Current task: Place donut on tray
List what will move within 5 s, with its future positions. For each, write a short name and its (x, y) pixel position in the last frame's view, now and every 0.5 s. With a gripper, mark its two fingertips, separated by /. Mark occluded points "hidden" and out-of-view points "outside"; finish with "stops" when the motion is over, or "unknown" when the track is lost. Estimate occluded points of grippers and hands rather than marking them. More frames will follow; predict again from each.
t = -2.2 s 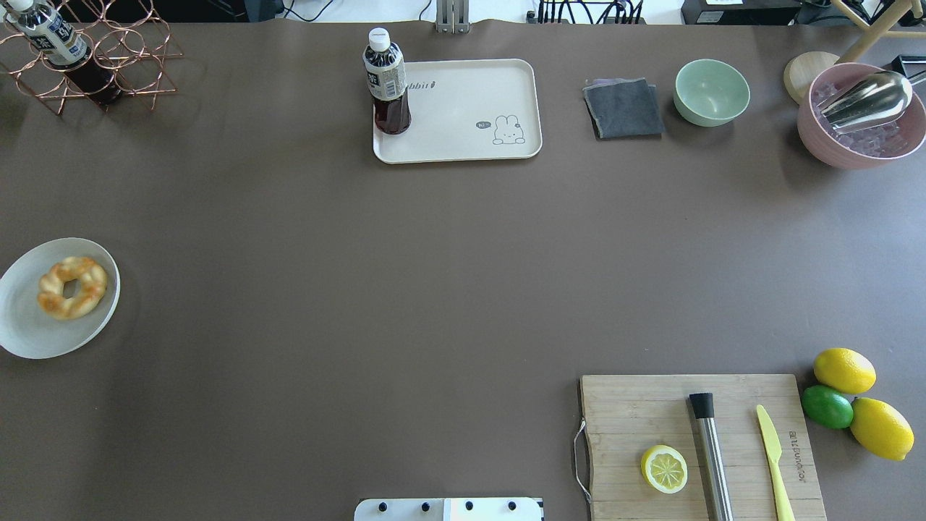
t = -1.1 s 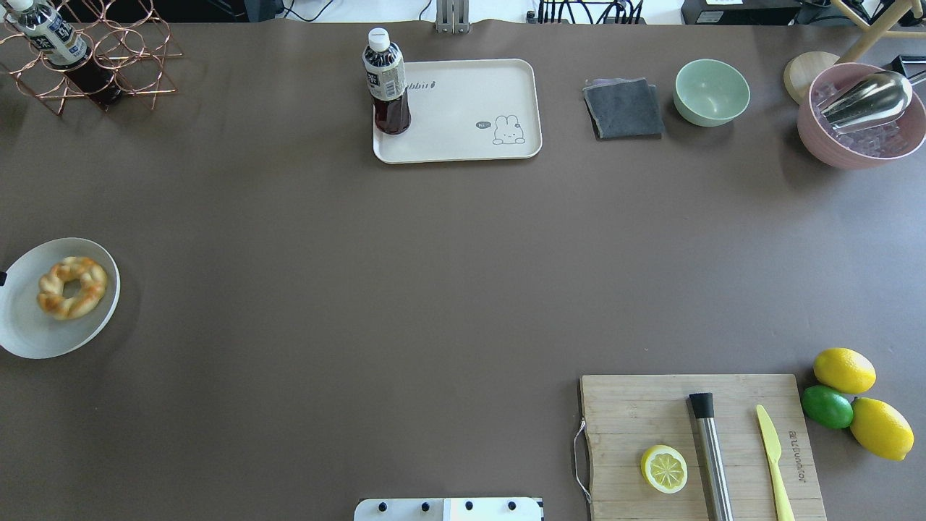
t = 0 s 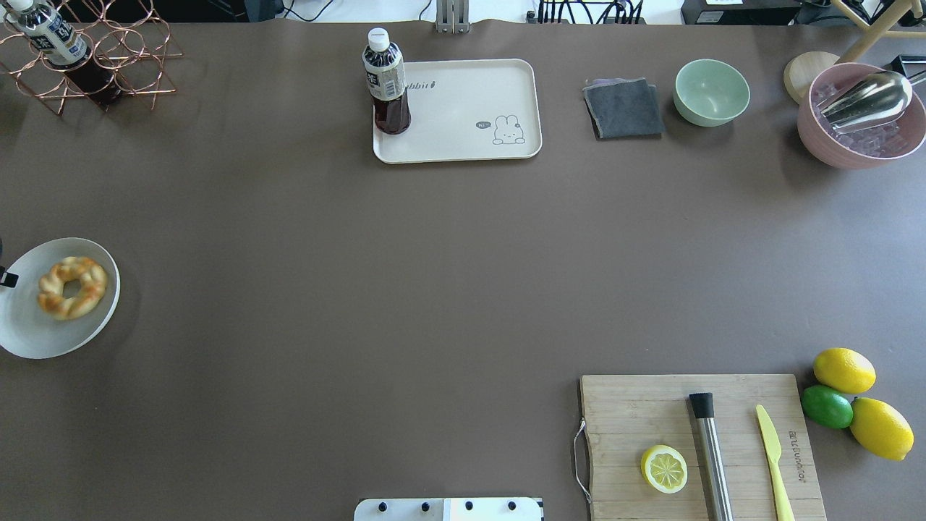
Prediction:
white round plate: (56, 298) (66, 291) (76, 294) (108, 256) (143, 214) (252, 208) (362, 212) (410, 221) (436, 225) (450, 226) (464, 227)
golden twisted donut: (72, 288) (83, 281) (93, 283) (124, 245) (157, 203) (260, 195) (364, 199) (408, 208) (433, 212) (447, 213) (461, 214)
robot's left gripper: outside/(4, 286) outside/(0, 285) (21, 282)/(22, 282) (34, 246)/(35, 246) (98, 203)/(99, 203) (221, 210)/(223, 210) (293, 219)/(294, 218) (338, 228)/(340, 227) (372, 243)/(374, 243) (390, 241)/(392, 241) (395, 241)/(396, 240)
robot's right gripper: outside outside outside outside outside outside (876, 167)/outside (769, 167)/(820, 172) (649, 169)/(703, 180) (564, 204)/(620, 217) (535, 231)/(591, 243)

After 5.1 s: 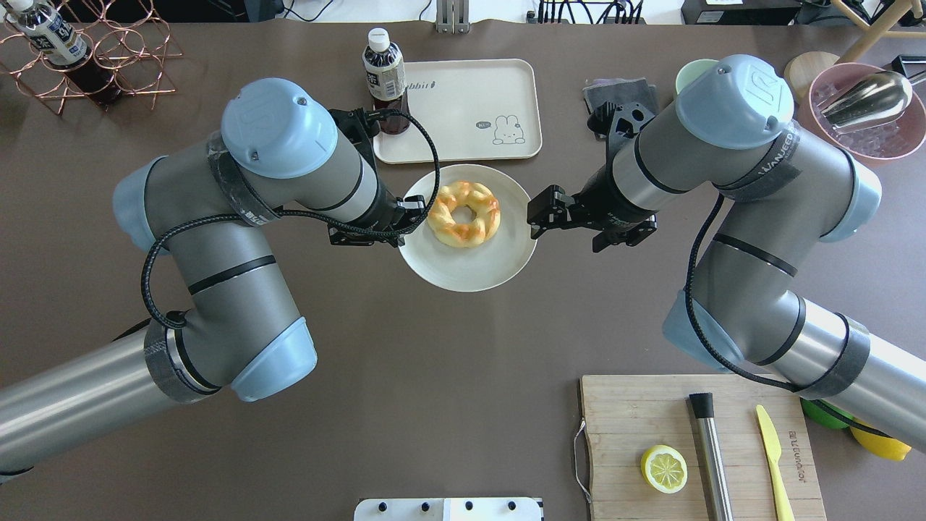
white round plate: (467, 227) (472, 230) (477, 232) (482, 234) (482, 234) (485, 226) (490, 216) (496, 212) (502, 180) (508, 145) (513, 110)
golden twisted donut: (464, 214) (469, 216) (473, 218) (477, 220) (477, 219) (480, 211) (486, 202) (491, 197) (497, 167) (503, 133) (509, 100)
robot's left gripper: (397, 244)/(399, 243) (403, 250)/(405, 250) (408, 249)/(409, 249) (409, 248)/(410, 247) (411, 245)/(412, 245) (409, 245)/(413, 243) (380, 249)/(436, 235) (374, 245)/(433, 230) (327, 225)/(385, 214) (204, 187)/(265, 182) outside/(50, 136)
robot's right gripper: (533, 236)/(589, 248) (532, 242)/(583, 252) (528, 241)/(567, 249) (529, 241)/(560, 247) (543, 244)/(545, 245) (547, 235)/(549, 235) (553, 224)/(555, 224) (564, 220)/(565, 221) (590, 188)/(592, 188) (595, 159)/(597, 160) (569, 123)/(571, 124)

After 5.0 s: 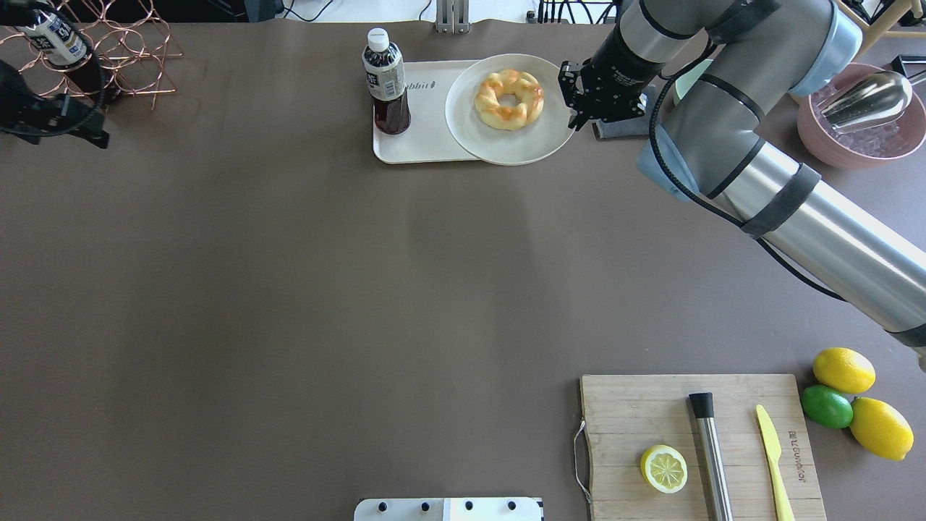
white round plate: (514, 110) (495, 106) (477, 102) stops
golden twisted donut: (509, 100) (493, 97) (477, 94) stops
robot's left gripper: outside/(52, 137) outside outside outside outside outside outside outside outside outside outside
robot's right gripper: (569, 124)/(571, 124) (542, 110)/(543, 110) (515, 127)/(516, 128) (506, 129)/(507, 130) (506, 119)/(524, 134) (562, 128)/(605, 155) (702, 169)/(758, 184) (917, 206)/outside outside outside outside

